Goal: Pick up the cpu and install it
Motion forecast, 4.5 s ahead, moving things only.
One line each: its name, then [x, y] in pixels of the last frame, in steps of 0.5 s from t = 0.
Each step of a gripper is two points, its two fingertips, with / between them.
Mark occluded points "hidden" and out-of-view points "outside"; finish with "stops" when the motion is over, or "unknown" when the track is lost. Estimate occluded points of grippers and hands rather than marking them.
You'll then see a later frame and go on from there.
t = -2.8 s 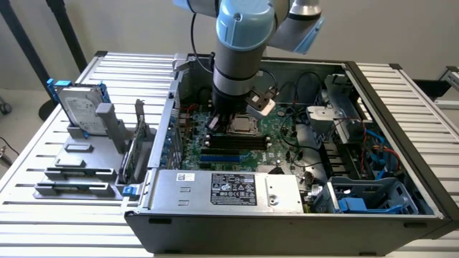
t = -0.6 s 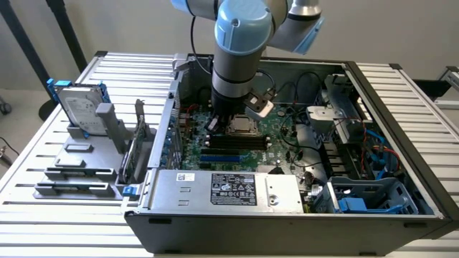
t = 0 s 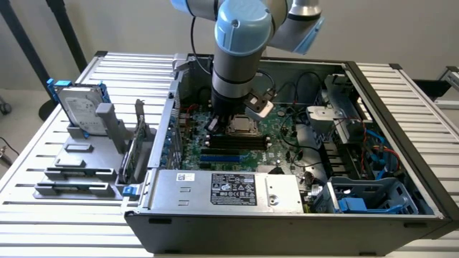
gripper: [223, 134]/[224, 134] [223, 134]/[224, 134] [223, 134]/[224, 134] [223, 135]/[224, 135] [224, 133]/[224, 132] [223, 126]/[223, 126] [223, 123]/[223, 122] [222, 120]/[222, 120] [222, 118]/[222, 118] [221, 117]/[221, 116]

